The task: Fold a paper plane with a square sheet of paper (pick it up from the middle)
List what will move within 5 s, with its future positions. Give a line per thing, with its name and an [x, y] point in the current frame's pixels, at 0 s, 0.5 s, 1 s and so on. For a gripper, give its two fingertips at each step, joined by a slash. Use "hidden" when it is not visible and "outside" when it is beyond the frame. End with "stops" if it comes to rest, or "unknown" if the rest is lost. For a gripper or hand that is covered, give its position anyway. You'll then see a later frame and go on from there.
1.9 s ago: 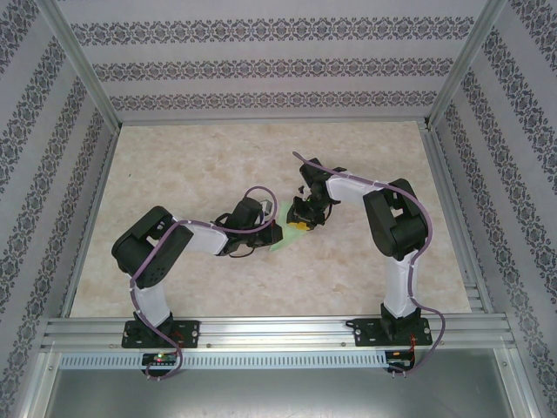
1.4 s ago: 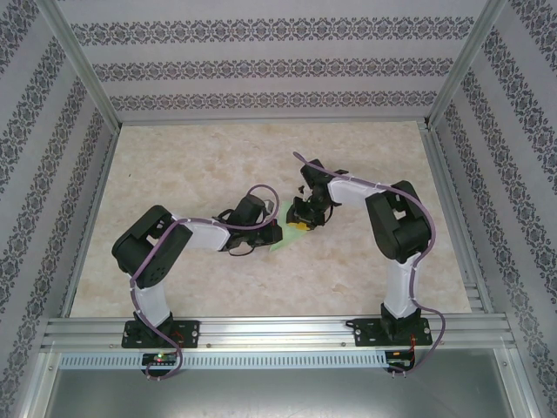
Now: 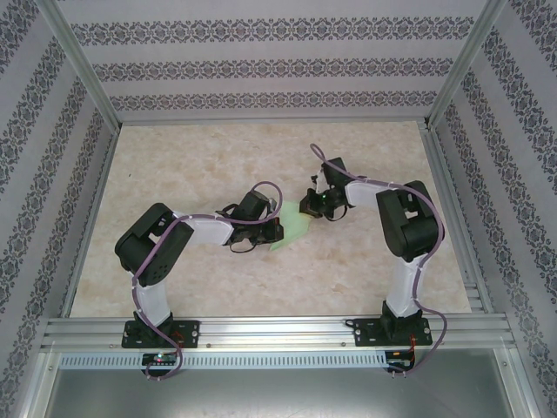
robot's left gripper: [281, 237]/[281, 237] [281, 237]/[282, 237] [282, 236]/[282, 236] [282, 236]/[282, 236] [282, 236]/[282, 236] [282, 236]/[282, 236] [278, 241]/[281, 240] [277, 249]/[279, 248] [279, 244]/[282, 243] [281, 240]/[283, 240] [276, 248]/[278, 248]
robot's right gripper: [299, 212]/[300, 212] [288, 215]/[289, 215] [296, 213]/[297, 213] [309, 200]/[309, 200] [310, 192]/[311, 192] [292, 218]/[293, 218] stops

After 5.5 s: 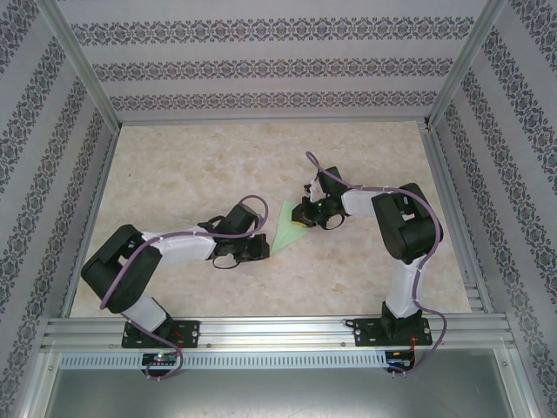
robot's left gripper: [267, 255]/[268, 255] [278, 241]/[278, 241] [277, 246]/[278, 246] [270, 259]/[270, 259] [276, 249]/[276, 249] stops
robot's right gripper: [291, 222]/[292, 222] [290, 222]/[292, 222] [291, 222]/[292, 222] [291, 222]/[292, 222] [291, 222]/[292, 222] [289, 218]/[291, 219] [278, 232]/[280, 233] [279, 238]/[281, 238] [280, 238]/[281, 238] [289, 227]/[290, 227] [296, 212]/[298, 213]

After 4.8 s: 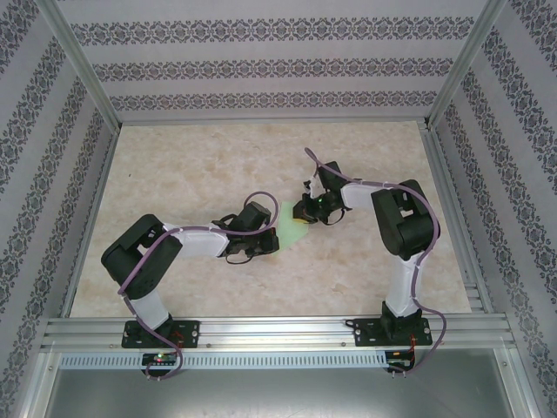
light green paper sheet: [292, 224] [292, 224] [291, 225] [290, 226] [289, 227] [286, 219] [279, 195] [278, 193] [273, 191] [253, 179] [256, 194]
robot's left gripper: [275, 248]/[276, 248] [275, 248]/[276, 248] [267, 232]/[279, 229] [248, 230]/[267, 223] [248, 227]/[271, 217] [250, 228]/[270, 215] [264, 215]/[277, 203] [271, 205]/[274, 200] [270, 202]/[271, 201] [245, 190]/[247, 190] [246, 218]/[251, 219]
robot's right gripper: [293, 218]/[294, 219] [302, 202]/[306, 204] [302, 201]/[311, 208] [293, 213]/[301, 219] [286, 211]/[291, 215] [285, 213]/[286, 213] [277, 183]/[278, 183] [275, 183]/[276, 184] [282, 182]/[285, 190] [306, 177]/[321, 187] [312, 188]/[328, 199]

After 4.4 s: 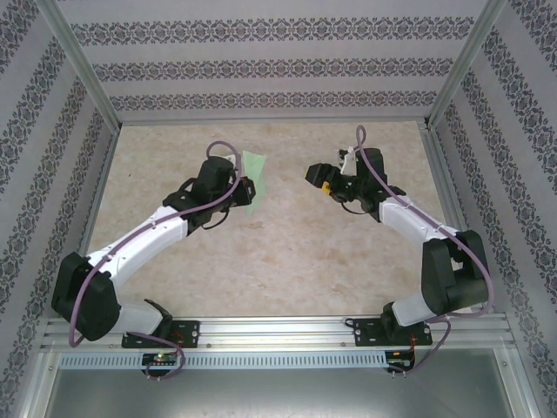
light green paper sheet: [252, 176] [255, 191] [258, 206] [261, 220] [268, 225] [275, 229] [276, 230] [274, 226] [266, 223] stops
robot's left gripper: [250, 189]/[252, 189] [242, 214]/[246, 215] [251, 219]/[268, 219] [199, 225]/[225, 213] [194, 226]/[221, 214] [198, 225]/[225, 213] [203, 221]/[229, 209] [209, 225]/[234, 213] [212, 227]/[235, 215] [223, 227]/[243, 214] [235, 234]/[251, 223]
robot's right gripper: [304, 176]/[318, 186] [312, 185]/[328, 196] [303, 200]/[319, 209] [253, 222]/[263, 223] [254, 239]/[264, 238] [272, 238]/[284, 235] [273, 228]/[285, 230] [275, 225]/[287, 226] [261, 220]/[273, 218] [266, 223]/[274, 224] [268, 225]/[274, 226]

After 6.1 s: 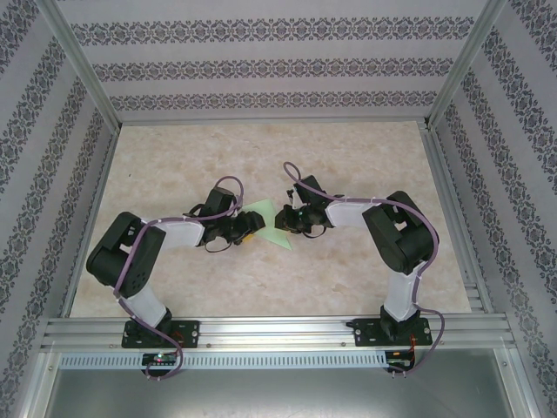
robot's left gripper: [254, 234]/[264, 226] [260, 228]/[264, 225] [263, 227]/[263, 226] [261, 229]/[261, 229] [261, 228]/[261, 228] [260, 228]/[260, 228] [249, 222]/[255, 216] [231, 220]/[240, 209] [239, 225]/[248, 217] [252, 228]/[258, 224] [257, 225]/[261, 223]
robot's right gripper: [275, 227]/[279, 228] [272, 225]/[278, 227] [272, 221]/[284, 218] [267, 241]/[278, 229] [263, 240]/[270, 229] [265, 234]/[268, 230] [266, 232]/[266, 232] [267, 230]/[267, 230] [265, 227]/[265, 227] stops

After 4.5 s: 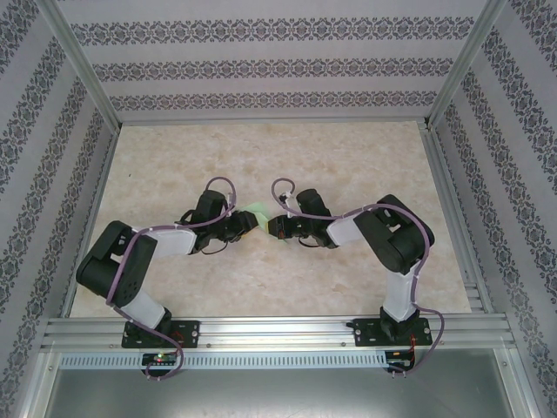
robot's left gripper: [253, 228]/[258, 224] [257, 225]/[261, 222] [263, 223]/[265, 222] [264, 223]/[265, 222] [264, 223]/[265, 222] [264, 223]/[265, 222] [264, 223]/[265, 222] [264, 223]/[266, 222] [264, 218]/[268, 216] [269, 225]/[272, 223] [269, 227]/[271, 226]
robot's right gripper: [266, 228]/[266, 228] [269, 226]/[269, 226] [270, 229]/[270, 229] [268, 229]/[270, 229] [270, 232]/[274, 233] [274, 234]/[280, 234] stops

